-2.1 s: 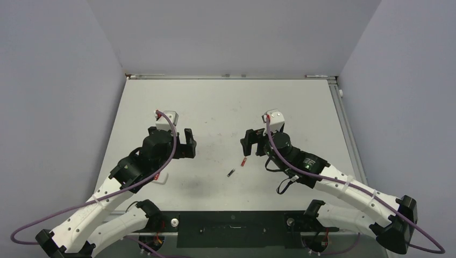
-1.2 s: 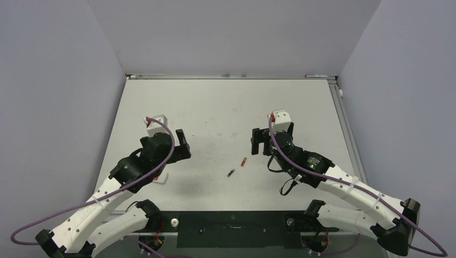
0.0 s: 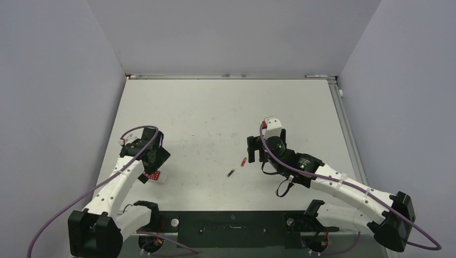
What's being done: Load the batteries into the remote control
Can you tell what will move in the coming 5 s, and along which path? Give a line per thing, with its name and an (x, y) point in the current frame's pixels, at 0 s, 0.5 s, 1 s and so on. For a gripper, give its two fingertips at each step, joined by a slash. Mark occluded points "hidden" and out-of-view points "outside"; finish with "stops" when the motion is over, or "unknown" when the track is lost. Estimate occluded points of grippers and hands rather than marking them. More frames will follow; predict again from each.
white remote control with red face: (152, 175) (152, 175) (152, 175) (152, 175) (152, 175) (154, 175) (163, 168) (175, 160) (187, 150) (194, 148) (201, 146)
robot's left gripper: (147, 177)/(163, 161) (148, 183)/(162, 165) (149, 186)/(163, 168) (151, 184)/(162, 167) (153, 184)/(162, 170) (154, 182)/(162, 172) (159, 178)/(167, 169) (174, 165)/(184, 159) (188, 158)/(196, 152) (196, 158)/(202, 150) (204, 156)/(209, 147)
robot's right gripper: (248, 149)/(269, 144) (246, 149)/(267, 144) (246, 151)/(267, 145) (246, 152)/(267, 146) (246, 152)/(266, 146) (247, 152)/(267, 146) (247, 153)/(268, 147) (248, 154)/(270, 148) (240, 158)/(259, 151) (223, 165)/(238, 158) (209, 161)/(224, 154)

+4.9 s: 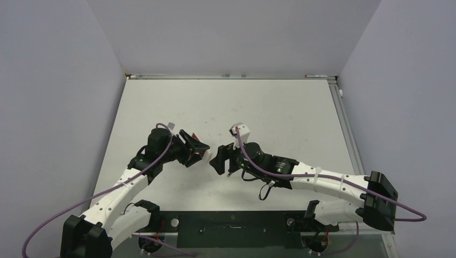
white remote control with red face: (200, 146) (204, 145) (205, 145) (205, 145) (211, 147) (217, 154) (221, 161) (224, 165) (225, 166) (225, 167) (224, 162)
robot's left gripper: (203, 155)/(208, 147) (208, 155)/(213, 146) (211, 156)/(215, 147) (211, 155)/(215, 146) (213, 157)/(218, 146) (214, 159)/(222, 145) (216, 158)/(222, 146) (216, 159)/(221, 150) (217, 159)/(219, 154) (218, 159)/(219, 157) (215, 154)/(216, 152)
robot's right gripper: (210, 162)/(225, 155) (205, 158)/(218, 153) (209, 156)/(215, 153) (211, 154)/(215, 152) (217, 157)/(222, 154) (227, 166)/(231, 162) (230, 171)/(233, 167) (232, 175)/(234, 171) (232, 176)/(234, 172) (232, 178)/(234, 173) (233, 180)/(239, 170)

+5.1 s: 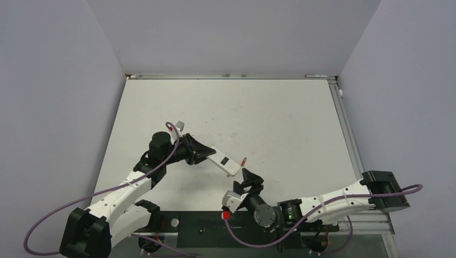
white remote control with red face: (223, 160) (221, 158) (219, 153) (216, 149) (215, 147) (214, 146) (214, 146) (214, 146) (215, 146) (216, 148) (217, 149)
white battery cover: (233, 167) (231, 165) (229, 158) (227, 153) (226, 151) (226, 151) (226, 150) (225, 150) (226, 150) (227, 152) (228, 153)
robot's left gripper: (214, 152)/(215, 150) (211, 151)/(212, 149) (208, 145)/(208, 144) (204, 141)/(204, 141) (203, 139)/(203, 139) (202, 139)/(202, 138) (202, 139)/(202, 138) (202, 139)/(202, 138) (202, 139)/(202, 138) (204, 140)/(204, 139) (205, 141)/(205, 140)
robot's right gripper: (235, 179)/(242, 168) (240, 163)/(255, 150) (240, 147)/(259, 142) (240, 143)/(254, 145) (232, 146)/(242, 148) (228, 147)/(236, 149) (226, 149)/(232, 150) (226, 148)/(230, 149) (226, 148)/(229, 149) (228, 150)/(231, 151) (231, 152)/(232, 153)

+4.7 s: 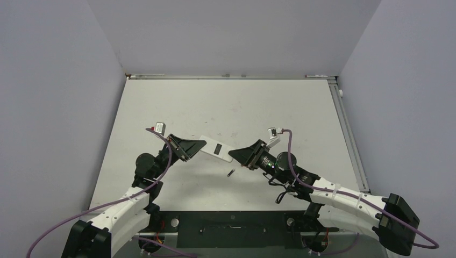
white battery cover: (228, 153) (229, 153) (228, 151) (229, 152) (233, 155) (234, 156) (234, 155) (235, 152) (236, 151) (240, 150) (249, 148)
robot's right gripper: (230, 152)/(232, 152) (230, 152)/(232, 153) (227, 151)/(229, 152) (226, 150)/(227, 151) (230, 154)/(231, 154) (231, 156)/(232, 156) (231, 155)/(232, 156) (232, 154)/(234, 155) (233, 154)/(235, 154) (237, 153)/(238, 153) (243, 152)/(245, 152)

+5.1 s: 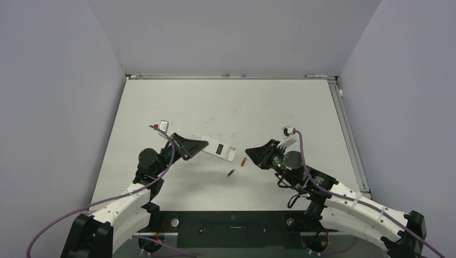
white remote control with red face: (219, 149) (219, 150) (219, 150) (218, 150) (218, 150) (217, 150) (217, 150) (216, 150) (216, 150) (216, 152) (216, 158)
white battery cover: (252, 148) (261, 142) (263, 142) (257, 143) (253, 143) (250, 142) stops
robot's left gripper: (207, 142)/(207, 141) (207, 143)/(207, 142) (207, 143)/(207, 142) (206, 142)/(206, 142) (205, 143)/(205, 142) (204, 143)/(205, 142) (204, 143)/(205, 142) (204, 143)/(204, 142) (203, 143)/(204, 142) (205, 147)/(205, 146) (206, 152)/(206, 150)
robot's right gripper: (246, 150)/(248, 150) (259, 144)/(261, 144) (261, 143)/(263, 144) (256, 142)/(257, 143) (251, 140)/(252, 142) (248, 139)/(249, 141) (246, 136)/(249, 141) (246, 136)/(251, 142) (251, 140)/(258, 146) (252, 142)/(260, 146) (253, 150)/(262, 152)

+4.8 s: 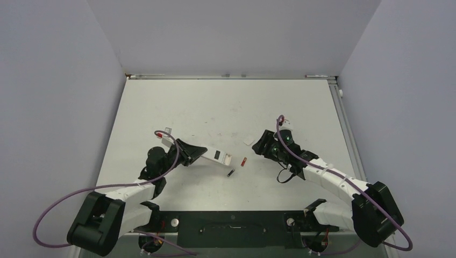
white remote control with red face: (216, 155) (218, 162) (219, 163) (218, 165) (215, 167) (211, 168) stops
robot's left gripper: (205, 149)/(206, 148) (207, 155)/(208, 154) (211, 155)/(212, 153) (209, 162)/(212, 158) (205, 164)/(209, 157) (197, 169)/(204, 161) (189, 173)/(199, 164) (194, 157)/(197, 155) (199, 156)/(200, 156) (203, 159)/(204, 159) (204, 162)/(205, 162)
robot's right gripper: (253, 147)/(261, 150) (252, 156)/(261, 156) (250, 161)/(260, 160) (247, 163)/(257, 163) (245, 166)/(255, 165) (242, 166)/(253, 164) (239, 168)/(250, 166) (233, 175)/(235, 174) (225, 179)/(227, 179) (221, 178)/(224, 177) (222, 174)/(224, 173)

